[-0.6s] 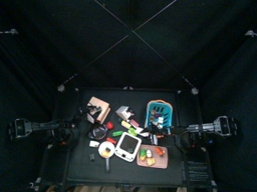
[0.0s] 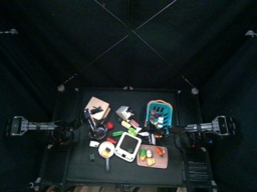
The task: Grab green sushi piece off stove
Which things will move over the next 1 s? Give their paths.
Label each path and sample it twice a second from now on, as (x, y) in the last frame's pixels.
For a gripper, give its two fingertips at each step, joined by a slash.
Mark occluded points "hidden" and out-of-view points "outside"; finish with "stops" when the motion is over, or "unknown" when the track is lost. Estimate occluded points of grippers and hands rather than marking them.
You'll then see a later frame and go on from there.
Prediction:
left gripper: (103, 110)/(101, 108) (110, 139)/(109, 137) (113, 146)/(113, 144)
right gripper: (138, 133)/(137, 132) (132, 150)/(132, 138) (129, 152)/(129, 139)

